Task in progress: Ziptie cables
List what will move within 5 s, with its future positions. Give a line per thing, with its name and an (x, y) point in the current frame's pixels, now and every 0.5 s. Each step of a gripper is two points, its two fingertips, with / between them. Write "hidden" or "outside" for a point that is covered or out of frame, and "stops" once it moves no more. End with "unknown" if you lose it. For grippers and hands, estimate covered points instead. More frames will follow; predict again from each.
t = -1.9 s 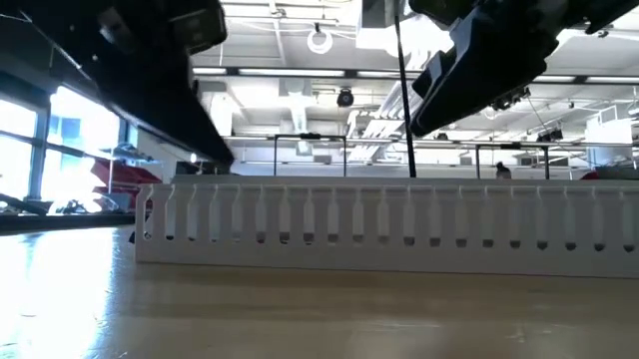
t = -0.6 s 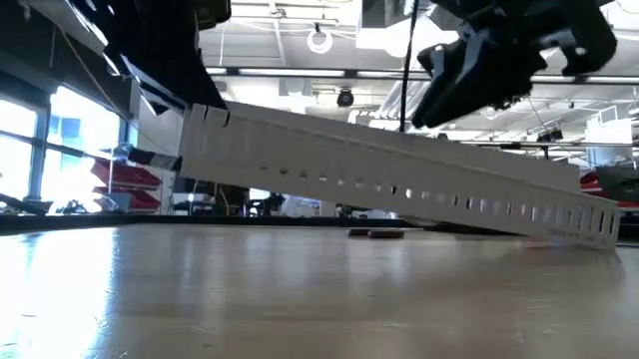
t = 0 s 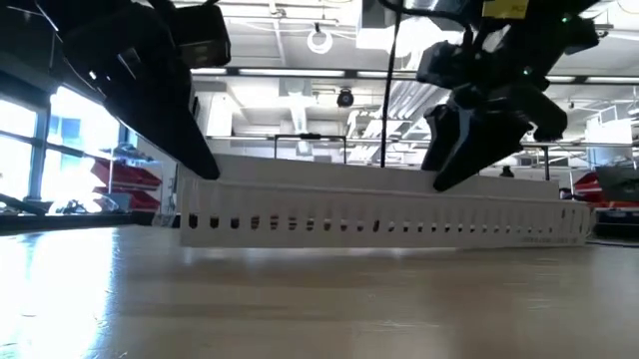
long white duct cover: (381, 191) (379, 191) (377, 195) (375, 199) (362, 235) (351, 279) (349, 294) stops
black zip tie: (385, 110) (374, 110) (371, 108) (369, 106) (368, 108) stops
robot's left gripper: (218, 178)/(218, 178) (223, 174)/(223, 173) (240, 82)/(241, 70) (269, 56)/(269, 36) (313, 101)/(316, 79) (310, 101)/(313, 78) (295, 104)/(299, 85) (298, 102)/(304, 85) (295, 108)/(302, 92) (295, 105)/(302, 89) (292, 103)/(299, 87)
robot's right gripper: (436, 188)/(422, 183) (434, 191)/(432, 190) (444, 142)/(443, 142) (569, 152)/(567, 154) outside/(634, 242) (536, 189)/(499, 224) (554, 115)/(497, 136) (566, 119)/(498, 145) (573, 208)/(471, 211) (525, 164)/(441, 175) (497, 324)/(385, 265)

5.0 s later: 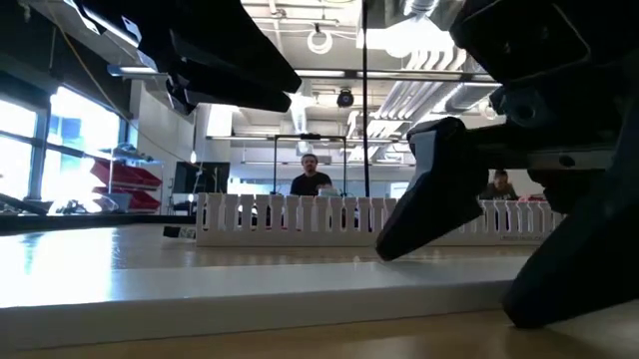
long white duct cover: (349, 294) (369, 278) (375, 235) (380, 192) (384, 159) (379, 171) (365, 177) (359, 169) (365, 169) (371, 162) (374, 151)
black zip tie: (365, 112) (365, 112) (363, 120) (361, 128) (359, 135) (356, 138) (352, 140) (352, 140) (355, 139) (356, 135) (358, 130)
robot's left gripper: (292, 103)/(299, 87) (295, 93)/(303, 74) (287, 65)/(288, 63) (295, 44)/(295, 44) (257, 108)/(257, 108) (262, 110)/(262, 110) (262, 121)/(262, 121) stops
robot's right gripper: (497, 324)/(385, 265) (485, 348)/(442, 317) (422, 249)/(401, 236) (380, 146)/(369, 151) (366, 162)/(356, 169) (358, 162)/(348, 170) (348, 182)/(339, 188) (337, 169)/(331, 175) (342, 164)/(336, 171) (352, 169)/(344, 176) (358, 151)/(348, 160)

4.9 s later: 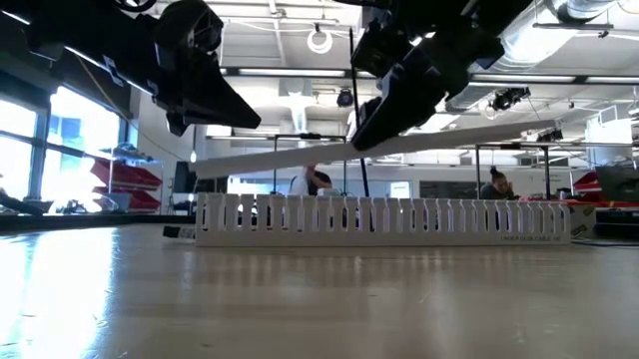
long white duct cover: (374, 147) (371, 168) (374, 159) (375, 162) (375, 163) (375, 163) (375, 163) (376, 164) (377, 168) (377, 174) (377, 185)
black zip tie: (358, 129) (358, 134) (358, 131) (358, 131) (358, 132) (358, 132) (358, 132) (358, 132) (358, 132) (358, 133) (355, 142)
robot's left gripper: (261, 122)/(261, 122) (259, 125)/(259, 125) (259, 126)/(259, 126) (247, 148)/(247, 148) (251, 185)/(251, 185) (254, 159)/(254, 159) (253, 165)/(253, 165) (254, 163)/(254, 163) (254, 163)/(254, 163) (252, 182)/(252, 182) (251, 188)/(251, 188)
robot's right gripper: (356, 147)/(346, 156) (356, 172)/(347, 178) (358, 164)/(349, 170) (357, 165)/(348, 171) (360, 170)/(351, 175) (356, 159)/(346, 167) (352, 160)/(343, 166) (354, 162)/(345, 169) (356, 170)/(347, 175) (361, 175)/(352, 180) (365, 184)/(355, 187)

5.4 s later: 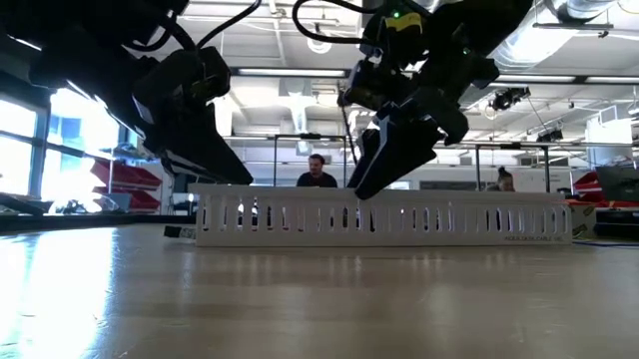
white slotted cable duct: (384, 220) (385, 220) (385, 220) (386, 221) (387, 221) (387, 221) (373, 222) (366, 222) stops
long white duct cover: (377, 193) (377, 195) (377, 196) (379, 197) (381, 198) (381, 198) (368, 198) (361, 198) stops
black zip tie: (352, 150) (353, 149) (353, 149) (357, 145) (363, 136) (373, 120) (370, 113) (368, 112) (356, 115) (343, 118) (334, 121)
bundle of cables: (391, 228) (392, 228) (392, 228) (393, 228) (394, 228) (394, 228) (382, 229) (376, 229) (379, 229) (384, 229) (386, 229)
robot's left gripper: (251, 185)/(251, 185) (272, 196)/(272, 196) (273, 195)/(273, 195) (290, 207)/(290, 207) (289, 224)/(289, 224) (289, 221)/(289, 221) (287, 222)/(287, 222) (278, 218)/(278, 218) (278, 218)/(278, 218) (257, 212)/(257, 212) (250, 126)/(250, 126)
robot's right gripper: (363, 203)/(353, 204) (366, 205)/(354, 206) (366, 206)/(355, 207) (366, 206)/(355, 208) (373, 155)/(352, 160) (430, 135)/(414, 142) (426, 204)/(425, 204) (456, 200)/(456, 200) (427, 164)/(427, 164) (425, 217)/(425, 217) (420, 163)/(420, 163)

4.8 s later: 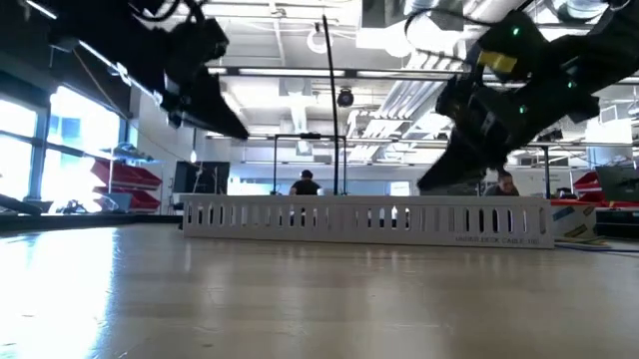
white slotted cable duct: (368, 221) (362, 221) (356, 220) (358, 221) (366, 221) (375, 221) (374, 221) (379, 221) (390, 221) (400, 221) (409, 221)
long white duct cover: (365, 199) (357, 200) (350, 200) (352, 200) (360, 200) (368, 200) (368, 200) (373, 200) (385, 200) (395, 200) (403, 200)
black zip tie: (334, 121) (332, 122) (330, 124) (332, 123) (340, 123) (346, 124) (346, 123) (350, 124) (358, 121) (367, 120) (375, 119)
bundle of cables: (387, 229) (383, 229) (379, 228) (381, 228) (387, 228) (395, 228) (394, 228) (399, 228) (407, 228) (415, 228) (422, 228)
robot's left gripper: (249, 144)/(249, 144) (229, 197)/(229, 197) (196, 168)/(196, 168) (178, 225)/(178, 225) (184, 218)/(184, 218) (212, 205)/(212, 205) (202, 204)/(202, 204) (211, 211)/(211, 211) (211, 211)/(211, 211) (223, 212)/(223, 212) (221, 204)/(221, 204)
robot's right gripper: (418, 189)/(418, 189) (442, 200)/(442, 200) (503, 188)/(503, 188) (528, 228)/(528, 228) (520, 238)/(520, 238) (522, 239)/(522, 239) (545, 235)/(545, 235) (547, 243)/(547, 243) (564, 228)/(564, 228) (560, 228)/(560, 228) (585, 212)/(585, 212)

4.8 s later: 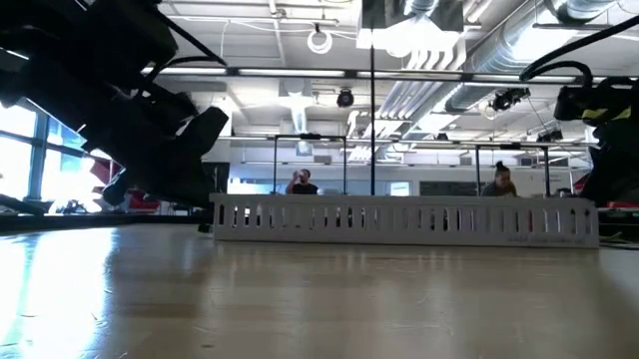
white slotted cable duct: (406, 221) (413, 221) (429, 217) (441, 217) (425, 213) (374, 210) (345, 217) stops
long white duct cover: (400, 200) (407, 200) (423, 196) (435, 195) (420, 193) (370, 191) (341, 198) stops
black zip tie: (372, 120) (378, 118) (396, 111) (404, 112) (381, 117) (339, 117) (325, 123) stops
bundle of cables: (419, 228) (426, 228) (441, 224) (451, 223) (435, 220) (389, 216) (363, 224) stops
robot's left gripper: (220, 208)/(220, 208) (223, 201)/(223, 201) (242, 212)/(242, 212) (246, 212)/(246, 212) (250, 175)/(250, 175) (257, 124)/(257, 124) (263, 120)/(263, 120) (244, 97)/(244, 97) (192, 101)/(192, 101) (165, 61)/(165, 61) (172, 75)/(172, 75)
robot's right gripper: (575, 212)/(575, 212) (620, 220)/(618, 219) (601, 238)/(601, 237) (623, 230)/(623, 230) (618, 234)/(618, 234) (526, 206)/(526, 206) (494, 177)/(486, 171) (479, 101)/(470, 111) (493, 112)/(484, 122) (515, 98)/(499, 110) (502, 135)/(494, 147)

